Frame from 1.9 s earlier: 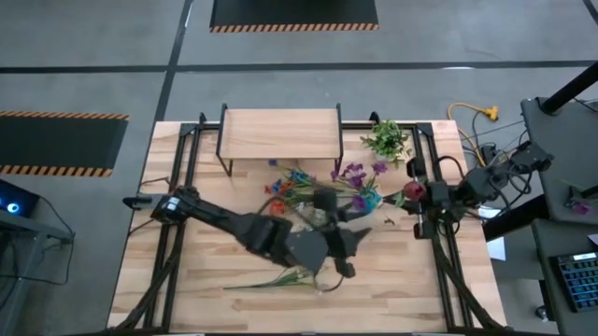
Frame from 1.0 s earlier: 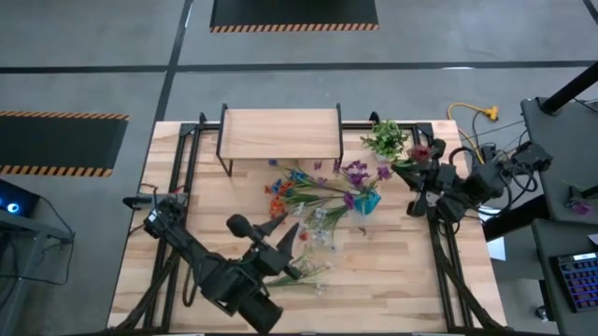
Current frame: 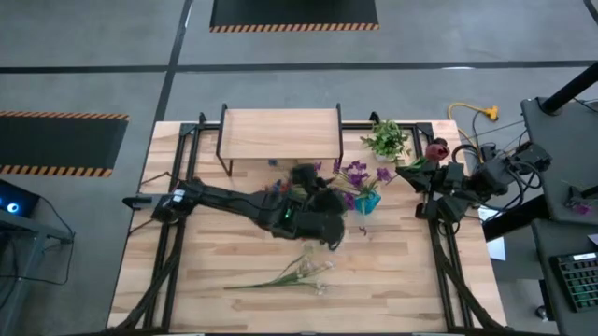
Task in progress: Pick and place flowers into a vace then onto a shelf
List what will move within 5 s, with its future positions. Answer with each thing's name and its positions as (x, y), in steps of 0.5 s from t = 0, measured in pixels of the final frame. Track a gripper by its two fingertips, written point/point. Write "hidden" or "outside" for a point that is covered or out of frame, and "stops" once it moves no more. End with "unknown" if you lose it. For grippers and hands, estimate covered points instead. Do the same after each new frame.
red rose: (420, 163) (420, 164) (417, 167) (407, 174) (400, 175) (397, 181) (394, 186) (395, 187) (397, 187) stops
robot's left gripper: (334, 177)/(338, 187) (355, 176)/(358, 187) (339, 161)/(342, 171) (331, 158)/(334, 169) (330, 154)/(333, 165) (328, 150)/(331, 161) (327, 148)/(330, 159) (325, 146)/(328, 157) stops
robot's right gripper: (395, 170)/(395, 170) (401, 168)/(401, 168) (394, 174)/(394, 174) (385, 181)/(385, 181) (380, 179)/(380, 179) (375, 184)/(375, 184) (373, 187)/(375, 180) (376, 186)/(381, 171) (385, 182)/(388, 163) (403, 166)/(406, 147) (413, 188)/(411, 171)

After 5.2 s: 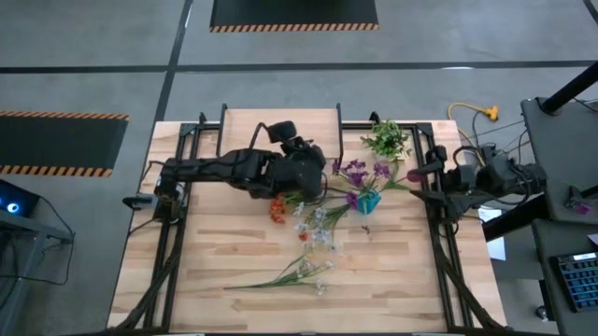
robot's left gripper: (311, 140)/(316, 150) (247, 128)/(255, 136) (252, 158)/(257, 167) (262, 167)/(265, 176) (273, 188)/(274, 197) (272, 230)/(272, 240) (265, 263)/(265, 273) (268, 277)/(269, 287) (266, 284)/(267, 294) (266, 282)/(266, 291) (269, 284)/(269, 284)

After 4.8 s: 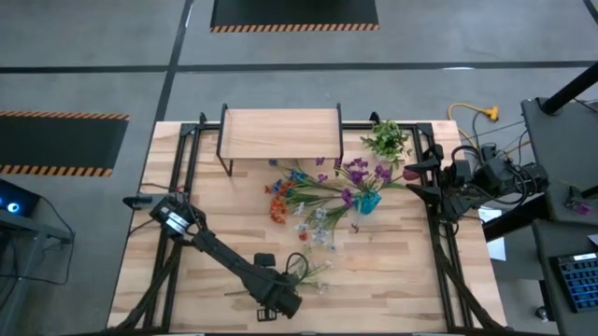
white flower sprig: (292, 278) (299, 259) (309, 213) (319, 166) (332, 116) (361, 111) (359, 115) (367, 131) (369, 139) stops
robot's left gripper: (268, 284)/(268, 286) (270, 269)/(270, 269) (273, 221)/(273, 221) (302, 179)/(302, 179) (332, 130)/(332, 130) (356, 133)/(356, 133) (356, 136)/(356, 136) (361, 146)/(361, 146) (359, 163)/(359, 163) (360, 165)/(360, 165) (360, 157)/(360, 157)

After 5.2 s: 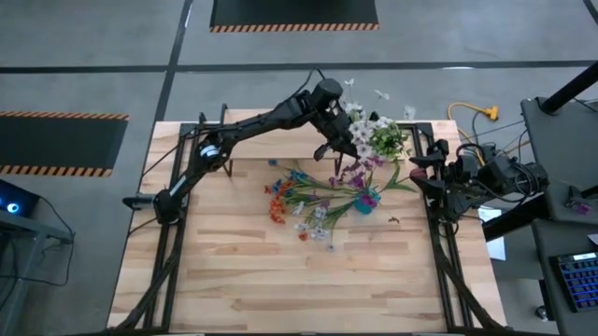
white flower sprig: (365, 137) (365, 137) (368, 140) (370, 145) (372, 149) (372, 153) (372, 156) (367, 162) (361, 166) stops
robot's left gripper: (361, 157)/(361, 157) (359, 152)/(359, 152) (359, 158)/(359, 158) (358, 167)/(358, 167) (362, 164)/(357, 169) (363, 150)/(355, 159) (358, 128)/(350, 137) (339, 108)/(334, 120) (327, 104)/(322, 116) (325, 102)/(321, 115) (325, 110)/(321, 123)
robot's right gripper: (409, 176)/(408, 160) (410, 176)/(408, 160) (410, 176)/(408, 160) (410, 176)/(409, 160) (409, 176)/(409, 160) (409, 176)/(409, 160) (408, 177)/(408, 161) (407, 200)/(403, 183) (404, 215)/(397, 198) (409, 237)/(399, 220) (400, 257)/(391, 241)

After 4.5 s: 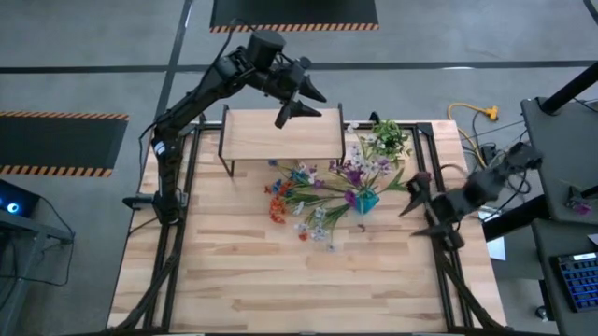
robot's left gripper: (325, 102)/(321, 115) (325, 110)/(321, 123) stops
robot's right gripper: (409, 237)/(399, 220) (400, 257)/(391, 241) (381, 240)/(377, 225) (373, 223)/(376, 210) (376, 212)/(383, 200) (371, 208)/(381, 194) (366, 205)/(378, 190) (362, 200)/(375, 187) (361, 196)/(375, 185) (361, 196)/(373, 186) (363, 194)/(371, 188)

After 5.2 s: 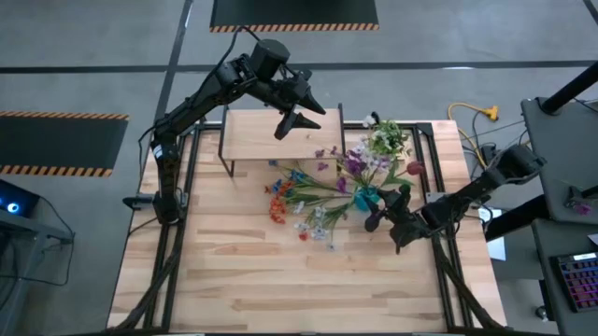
red rose: (397, 178) (402, 187) (408, 208) (412, 225) (413, 229) (414, 237) (419, 257) (424, 276) (425, 251) stops
white flower sprig: (371, 156) (374, 155) (376, 159) (376, 170) (377, 175) stops
purple flower sprig: (353, 173) (362, 185) (370, 221) (377, 247) (378, 249) (378, 254) (383, 272) (387, 290) (381, 263) stops
blue vase: (366, 198) (370, 216) (379, 240) (386, 257) (387, 261) stops
robot's right gripper: (363, 195)/(370, 189) (367, 209)/(372, 201) (381, 242)/(381, 232) (390, 261)/(388, 250) (387, 262)/(387, 251) (388, 266)/(387, 252) (393, 273)/(389, 258) (401, 275)/(395, 259) (405, 270)/(398, 255) (412, 262)/(403, 248) (418, 270)/(408, 255)

